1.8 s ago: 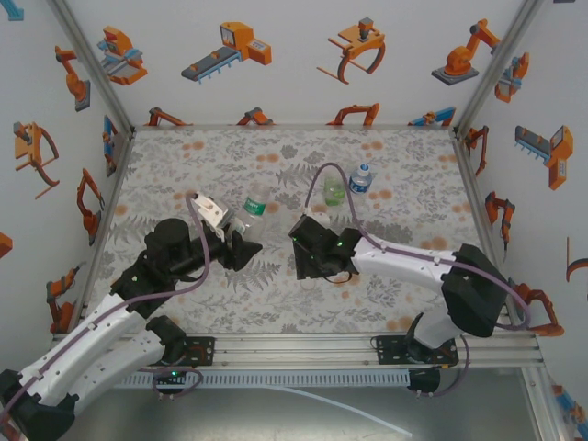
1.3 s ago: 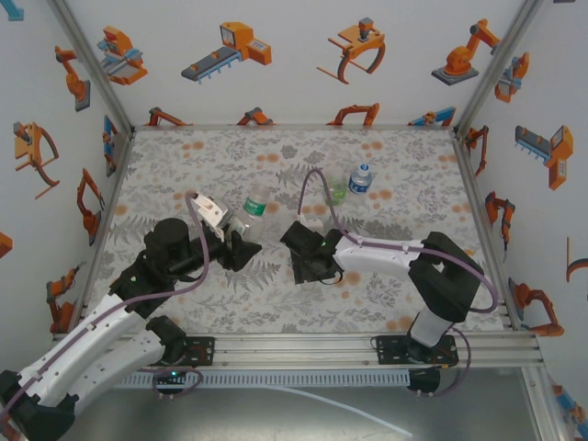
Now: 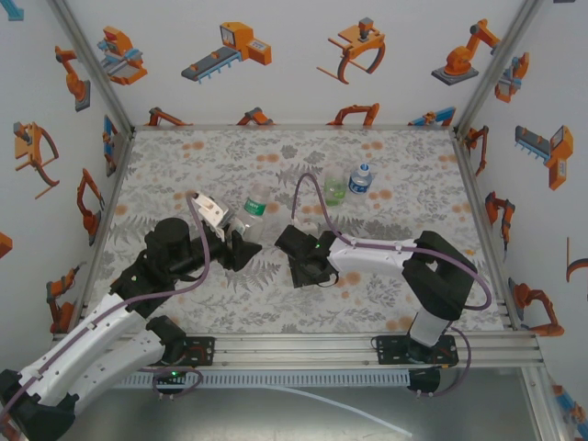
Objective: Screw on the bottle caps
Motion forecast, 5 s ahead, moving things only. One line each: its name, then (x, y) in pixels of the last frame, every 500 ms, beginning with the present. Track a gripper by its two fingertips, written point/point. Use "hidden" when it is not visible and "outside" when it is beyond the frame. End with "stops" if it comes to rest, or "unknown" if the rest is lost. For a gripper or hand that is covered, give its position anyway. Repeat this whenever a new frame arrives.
clear bottle with green label: (248, 217) (254, 219) (265, 236) (273, 259) (273, 269) (274, 275) (274, 276) (274, 277) (273, 271) (273, 266) (273, 264)
white bottle cap: hidden hidden hidden (323, 245) (315, 264) (310, 271) (309, 272) (308, 272) (306, 265) (305, 258) (305, 256)
robot's left gripper: (247, 221)/(260, 233) (249, 222)/(262, 234) (264, 234)/(272, 250) (272, 254)/(274, 275) (272, 263)/(271, 286) (273, 268)/(271, 291) (273, 270)/(270, 292) (274, 271)/(271, 294) (275, 271)/(272, 293) (273, 260)/(273, 282) (274, 256)/(276, 278)
robot's right gripper: (298, 270)/(312, 267) (300, 267)/(313, 265) (305, 238)/(318, 233) (317, 241)/(325, 227) (304, 273)/(304, 254) (303, 276)/(302, 257) (300, 277)/(298, 259) (299, 278)/(297, 260) (297, 276)/(296, 257) (302, 238)/(311, 237) (303, 224)/(320, 231)

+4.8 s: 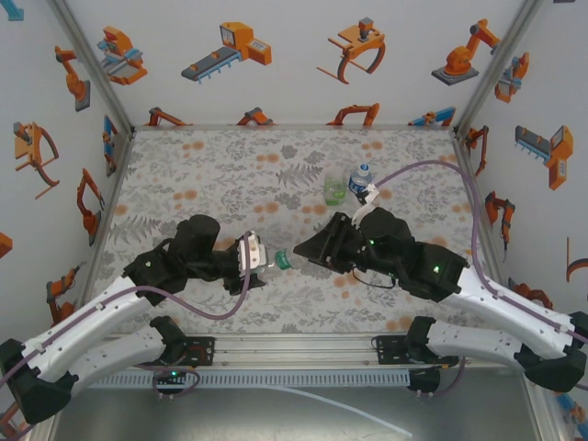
clear bottle with green label: (273, 263) (274, 266) (274, 270) (273, 272) (273, 272) (272, 269) (270, 261) (269, 258) (272, 258) (278, 257) (293, 221)
robot's left gripper: (271, 258)/(273, 279) (276, 258)/(276, 280) (277, 265)/(275, 288) (275, 265)/(274, 288) (275, 266)/(273, 289) (274, 263)/(274, 286) (272, 257)/(274, 278) (270, 254)/(273, 274) (273, 253)/(276, 273) (270, 240)/(278, 278) (263, 235)/(274, 272)
robot's right gripper: (307, 232)/(315, 238) (308, 224)/(326, 212) (299, 273)/(299, 243) (299, 274)/(298, 249) (296, 271)/(296, 251) (295, 249)/(301, 238) (302, 228)/(311, 233) (300, 225)/(310, 231) (294, 225)/(304, 231) (297, 221)/(309, 226) (299, 184)/(313, 186)

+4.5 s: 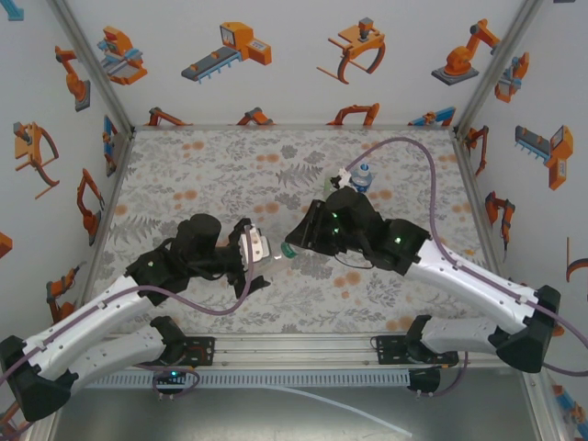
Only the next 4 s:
clear bottle with green label: (278, 257) (293, 221) (305, 191) (308, 189) stops
robot's left gripper: (270, 240)/(278, 278) (263, 235)/(274, 272) (259, 234)/(271, 269) (260, 235)/(270, 271) (261, 236)/(271, 271) (264, 232)/(276, 265) (238, 209)/(262, 233) (191, 207)/(221, 218) (179, 209)/(210, 213)
robot's right gripper: (297, 221)/(309, 226) (299, 184)/(313, 187) (307, 157)/(321, 159) (307, 153)/(320, 153) (304, 150)/(322, 150) (317, 138)/(346, 137) (370, 172)/(406, 170) (396, 219)/(428, 220) (397, 208)/(429, 211)

